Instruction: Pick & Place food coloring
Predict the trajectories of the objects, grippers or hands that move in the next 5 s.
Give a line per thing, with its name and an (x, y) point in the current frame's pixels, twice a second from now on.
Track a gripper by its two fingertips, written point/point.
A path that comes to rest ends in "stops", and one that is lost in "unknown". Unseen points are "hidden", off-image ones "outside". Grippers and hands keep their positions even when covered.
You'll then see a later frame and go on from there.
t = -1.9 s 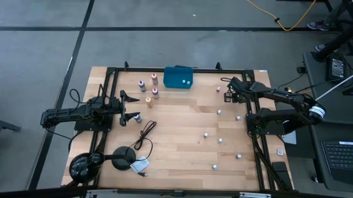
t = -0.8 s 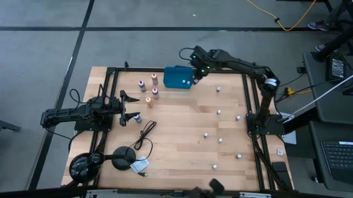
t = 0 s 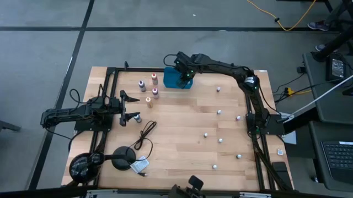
robot's right gripper: (183, 81)/(185, 79) (183, 82)/(184, 81) (184, 84)/(185, 82) (184, 84)/(186, 81) (184, 84)/(186, 81) (186, 78)/(190, 74) (201, 92)/(208, 88) (223, 112)/(229, 106) (232, 118)/(238, 112) (231, 119)/(238, 114) (231, 114)/(240, 112)

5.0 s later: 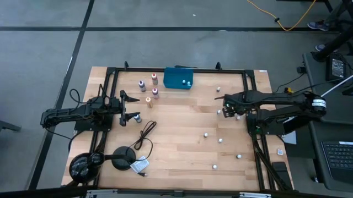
robot's right gripper: (231, 114)/(240, 112) (232, 115)/(241, 113) (236, 118)/(241, 113) (238, 117)/(240, 110) (238, 118)/(241, 112) (238, 122)/(242, 115) (238, 121)/(241, 116) (239, 119)/(240, 117) (235, 115)/(237, 113) (224, 101)/(225, 99) (204, 88)/(205, 87)

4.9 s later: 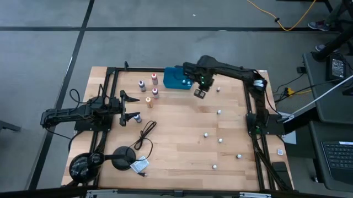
robot's right gripper: (207, 90)/(208, 88) (195, 82)/(196, 80) (187, 79)/(188, 77) (186, 84)/(187, 82) (186, 86)/(186, 84) (186, 87)/(187, 84) (186, 83)/(187, 80) (188, 83)/(191, 78) (187, 82)/(194, 77) (195, 73)/(200, 66) (207, 84)/(213, 79)

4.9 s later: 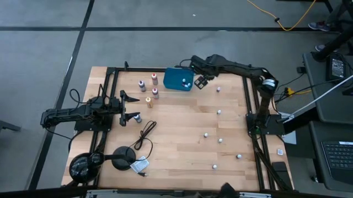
robot's right gripper: (205, 81)/(211, 75) (213, 87)/(220, 84) (215, 89)/(222, 87) (216, 90)/(223, 87) (217, 90)/(221, 89) (214, 86)/(216, 85) (202, 72)/(203, 71) (190, 75)/(192, 74) (188, 78)/(189, 77) (188, 81)/(189, 80) (190, 82)/(192, 79)

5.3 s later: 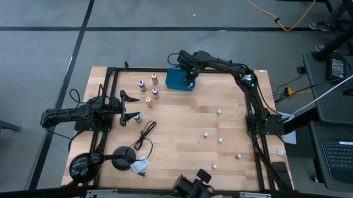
robot's right gripper: (190, 80)/(192, 77) (189, 81)/(195, 75) (204, 98)/(212, 93) (214, 109)/(221, 104) (216, 114)/(223, 109) (217, 113)/(221, 110) (218, 111)/(219, 110) (211, 98)/(212, 96) (196, 80)/(198, 78) (188, 76)/(190, 74) (189, 80)/(190, 79)

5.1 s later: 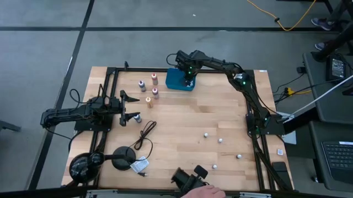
robot's right gripper: (189, 81)/(191, 79) (190, 81)/(192, 78) (188, 76)/(190, 73) (181, 89)/(188, 82) (188, 115)/(194, 107) (203, 131)/(209, 124) (202, 140)/(208, 132) (203, 139)/(209, 131) (204, 137)/(208, 133) (202, 133)/(203, 131) (195, 108)/(196, 106)

